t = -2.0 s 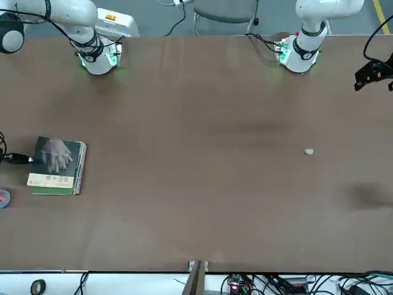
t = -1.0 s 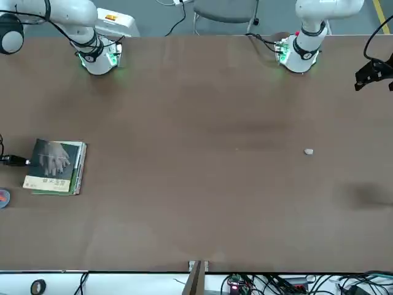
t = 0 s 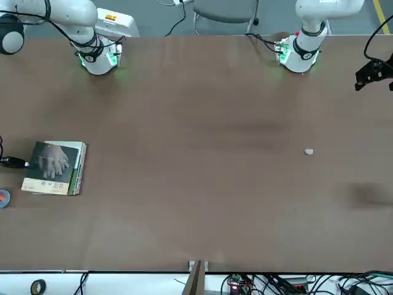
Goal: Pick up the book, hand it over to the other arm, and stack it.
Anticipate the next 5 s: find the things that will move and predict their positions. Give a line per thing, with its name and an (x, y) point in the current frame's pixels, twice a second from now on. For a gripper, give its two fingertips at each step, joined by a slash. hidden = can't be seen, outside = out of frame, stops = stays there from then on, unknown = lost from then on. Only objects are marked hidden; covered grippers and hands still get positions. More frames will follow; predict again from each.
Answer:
left gripper: (37, 165)/(37, 168) (38, 165)/(37, 168) (38, 165)/(37, 168) (39, 165)/(38, 168) (40, 165)/(39, 168) (39, 165)/(38, 169) (35, 164)/(33, 169) (32, 163)/(29, 169) (29, 160)/(27, 166) (24, 157)/(21, 162) (22, 157)/(21, 162)
right gripper: (355, 85)/(357, 91) (355, 85)/(357, 91) (355, 85)/(357, 91) (355, 85)/(357, 91) (355, 85)/(357, 91) (355, 85)/(357, 91) (355, 85)/(357, 91) (355, 84)/(358, 91) (357, 83)/(359, 90) (361, 83)/(363, 89) (363, 84)/(365, 90)

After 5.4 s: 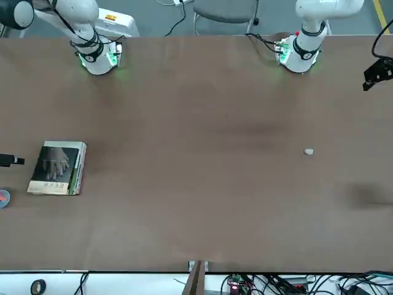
left gripper: (25, 159)/(24, 164) (27, 159)/(26, 163) (39, 157)/(38, 162) (31, 143)/(29, 148) (23, 129)/(21, 135) (15, 119)/(13, 126) (9, 116)/(6, 123) (6, 113)/(3, 120) (11, 113)/(9, 120) (17, 113)/(15, 120) (22, 115)/(21, 122)

